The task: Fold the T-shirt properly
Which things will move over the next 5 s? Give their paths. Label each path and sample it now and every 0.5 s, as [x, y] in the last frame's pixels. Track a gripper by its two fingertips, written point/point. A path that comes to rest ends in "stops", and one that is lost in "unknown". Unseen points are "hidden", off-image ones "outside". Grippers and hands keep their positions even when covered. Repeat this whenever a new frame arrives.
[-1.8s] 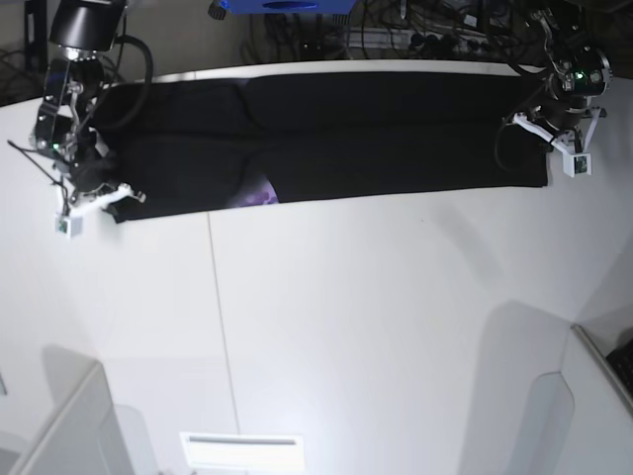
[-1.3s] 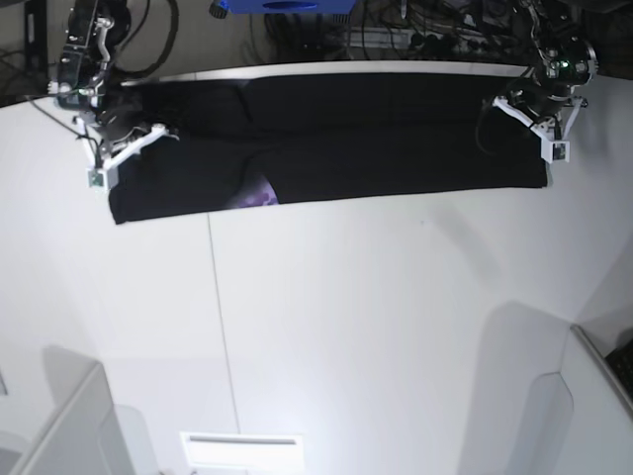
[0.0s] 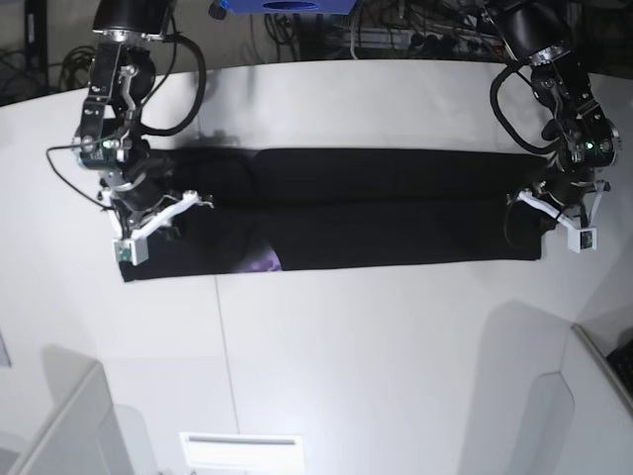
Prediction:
black T-shirt: [326, 210] [326, 210] [326, 210] [329, 209] [337, 207] [352, 206] [347, 207] [327, 208] [316, 209] [308, 210] [300, 210]
robot's left gripper: [539, 230]/[539, 230] [583, 200]/[563, 208] [558, 208]/[524, 222] [529, 218]/[516, 223] [540, 218]/[537, 219] [553, 218]/[550, 218] [530, 215]/[527, 214] [477, 209]/[474, 209] [453, 216]/[449, 216] [407, 224]/[403, 224] [360, 225]/[356, 224]
robot's right gripper: [174, 241]/[174, 241] [190, 223]/[190, 223] [191, 222]/[191, 222] [192, 218]/[191, 218] [191, 219]/[191, 219] [191, 221]/[191, 221] [191, 221]/[191, 221] [191, 221]/[191, 221] [191, 222]/[191, 222] [180, 223]/[180, 223] [177, 222]/[176, 222]

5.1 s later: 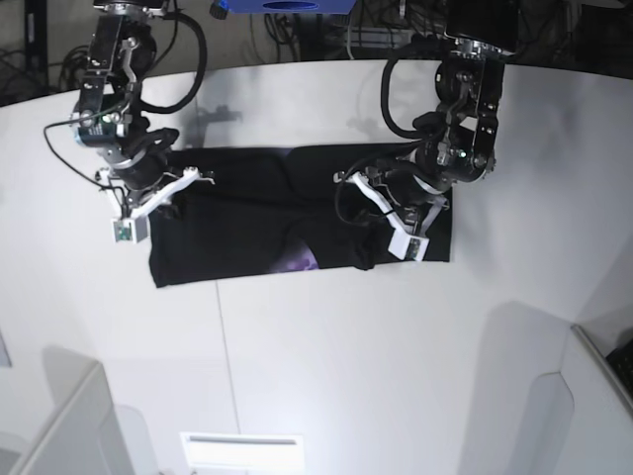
robot's left gripper: [353, 223]/[349, 222] [339, 223]/[335, 222] [334, 228]/[330, 227] [334, 227]/[330, 226] [341, 234]/[300, 226] [322, 245]/[307, 240] [501, 207]/[500, 207] [521, 188]/[521, 188] [495, 190]/[495, 190] [464, 205]/[464, 205] [455, 214]/[455, 214]
robot's right gripper: [177, 223]/[177, 223] [176, 223]/[176, 223] [176, 223]/[176, 223] [176, 227]/[176, 227] [176, 227]/[176, 227] [156, 235]/[155, 235] [161, 232]/[129, 225] [164, 246]/[135, 236] [180, 239]/[151, 231] [185, 231]/[162, 226] [181, 229]/[178, 229]

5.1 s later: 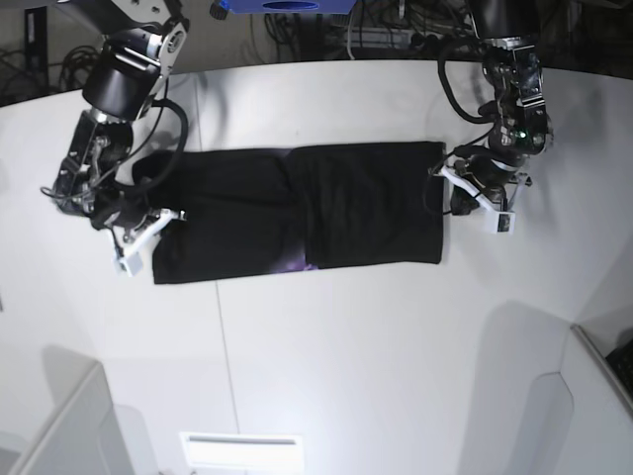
black T-shirt: [295, 210] [292, 209] [297, 210] [311, 210] [321, 211] [326, 212] [328, 212] [328, 211] [342, 208] stops
robot's left gripper: [452, 215]/[452, 215] [416, 220]/[416, 220] [411, 220]/[411, 220] [396, 216]/[395, 216] [388, 219]/[388, 219] [386, 218]/[386, 218] [394, 205]/[394, 205] [459, 181]/[459, 181] [487, 171]/[487, 171] [487, 171]/[487, 171] [534, 164]/[534, 164]
robot's right gripper: [179, 230]/[176, 230] [192, 240]/[189, 240] [216, 247]/[212, 248] [273, 244]/[269, 245] [285, 252]/[281, 253] [325, 242]/[321, 243] [335, 239]/[331, 239] [336, 236]/[332, 236] [356, 224]/[353, 224] [350, 230]/[347, 230] [365, 228]/[333, 231]

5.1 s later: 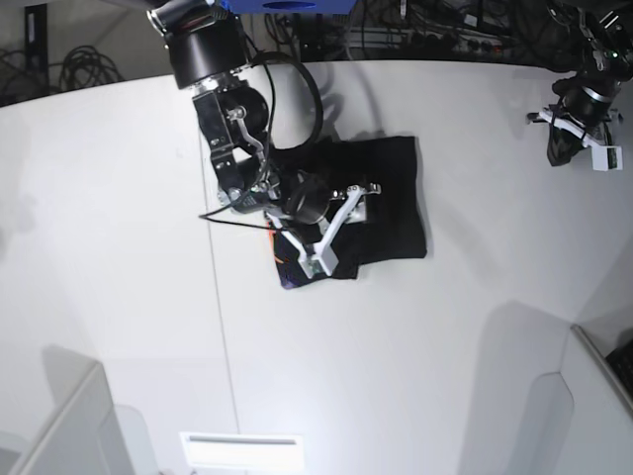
black T-shirt: [344, 208] [343, 208] [342, 206] [342, 206] [342, 206] [342, 206] [342, 206] [341, 205] [337, 200] [331, 186] [320, 169]
robot's left gripper: [551, 166]/[551, 166] [569, 160]/[569, 160] [569, 160]/[569, 160] [578, 147]/[578, 147] [547, 161]/[547, 161] [500, 192]/[450, 187] [437, 208]/[394, 208] [403, 223]/[364, 229] [381, 215]/[374, 216] [376, 210]/[369, 207] [345, 208]/[340, 201]
robot's right gripper: [372, 224]/[340, 228] [405, 208]/[373, 219] [446, 183]/[416, 203] [452, 220]/[418, 244] [377, 253]/[377, 253] [328, 235]/[328, 235] [311, 236]/[311, 236] [304, 234]/[304, 234] [295, 236]/[295, 236] [218, 215]/[218, 215] [180, 168]/[179, 168]

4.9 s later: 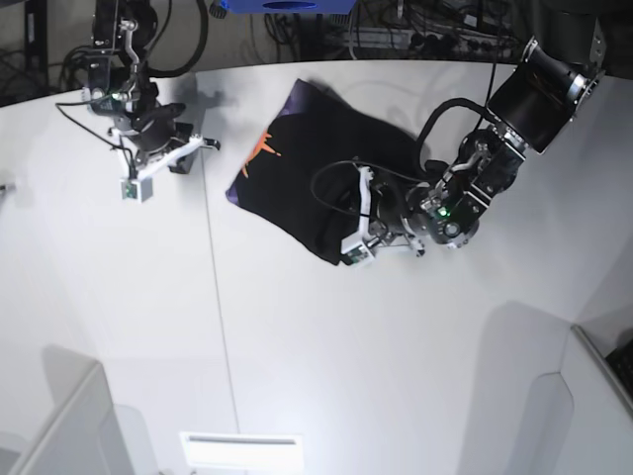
black T-shirt: [322, 171] [310, 158] [309, 157] [306, 157] [302, 158] [301, 161] [301, 164] stops
robot's left gripper: [349, 208]/[344, 201] [327, 203]/[326, 194] [313, 199]/[314, 190] [296, 200]/[298, 192] [290, 198]/[293, 189] [281, 224]/[290, 192] [258, 282]/[263, 239] [316, 289]/[316, 289] [384, 205]/[383, 205] [397, 124]/[396, 123] [409, 39]/[408, 39]
robot's right gripper: [183, 178]/[182, 178] [188, 140]/[188, 140] [197, 131]/[197, 131] [197, 131]/[197, 131] [197, 131]/[197, 131] [197, 134]/[197, 133] [197, 135]/[197, 135] [172, 134]/[171, 133] [132, 129]/[132, 129] [146, 90]/[145, 90] [160, 13]/[160, 13]

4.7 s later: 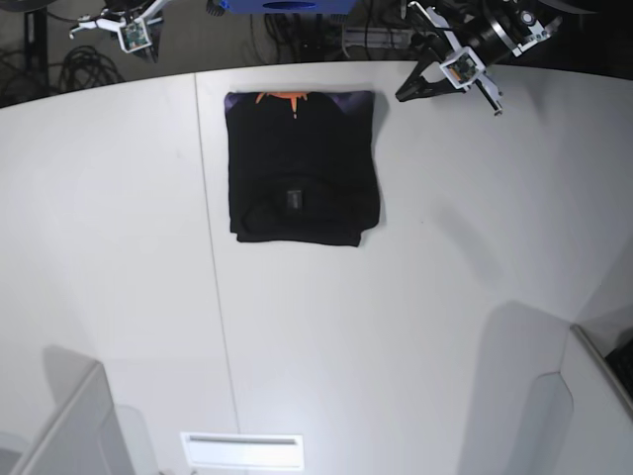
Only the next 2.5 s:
robot's left gripper: [399, 98]/[399, 97] [417, 12]/[416, 12] outside outside outside outside
robot's right gripper: [153, 67]/[152, 68] outside outside outside outside outside

